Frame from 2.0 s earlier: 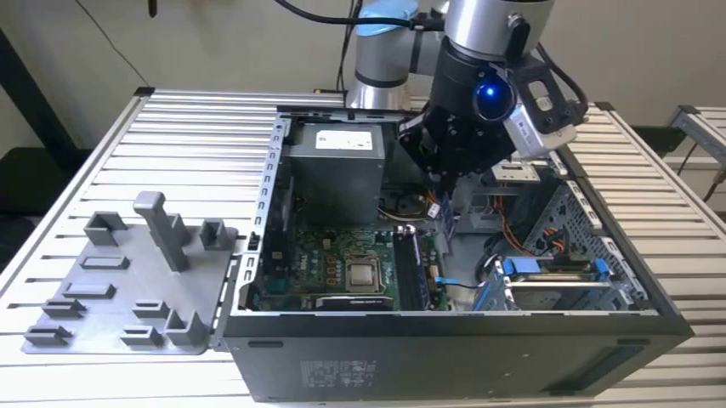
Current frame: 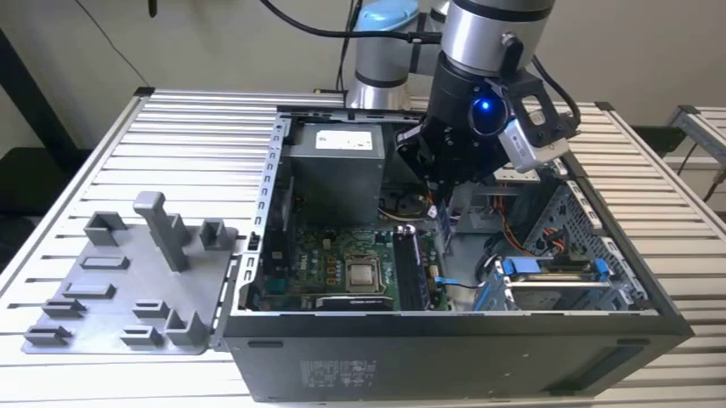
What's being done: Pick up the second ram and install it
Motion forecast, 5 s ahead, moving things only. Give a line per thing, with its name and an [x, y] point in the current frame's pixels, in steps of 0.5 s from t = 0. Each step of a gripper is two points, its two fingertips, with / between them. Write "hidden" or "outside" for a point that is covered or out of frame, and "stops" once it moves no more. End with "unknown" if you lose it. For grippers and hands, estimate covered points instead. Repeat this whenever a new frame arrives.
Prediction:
RAM stick: [444, 228] [444, 229] [443, 231] [443, 233] [442, 236] [441, 239] [439, 242] [436, 247] [432, 251] [428, 254] [425, 257]
gripper: [441, 199]/[438, 199] [441, 199]/[438, 199] [441, 201]/[437, 201] [440, 203]/[437, 203] [440, 205]/[436, 205] [439, 207]/[436, 207] [438, 210]/[435, 210] [436, 214]/[433, 214] [432, 217]/[429, 217] [430, 220]/[427, 220] [427, 223]/[423, 223]

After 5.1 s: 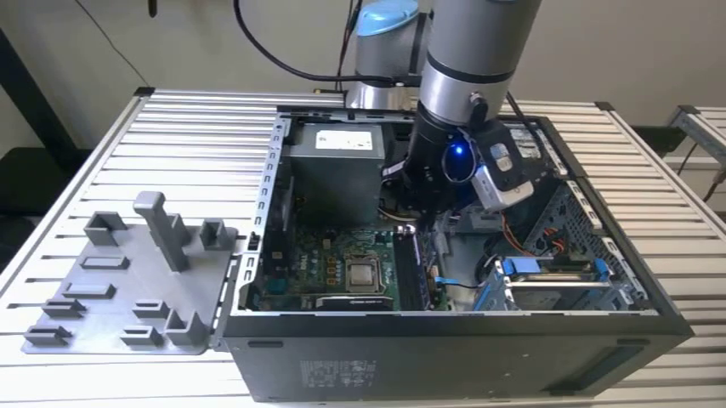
RAM stick: [424, 257] [420, 260] [418, 263] [416, 266] [416, 269] [416, 271] [416, 273] [414, 276] [413, 280] [408, 282] [407, 283]
gripper: [426, 224]/[423, 224] [422, 226]/[419, 226] [418, 229]/[415, 229] [416, 233]/[413, 233] [415, 237]/[412, 237] [415, 238]/[412, 238] [414, 241]/[411, 241] [414, 248]/[411, 248] [412, 253]/[409, 253] [410, 257]/[407, 257] [407, 259]/[404, 259]

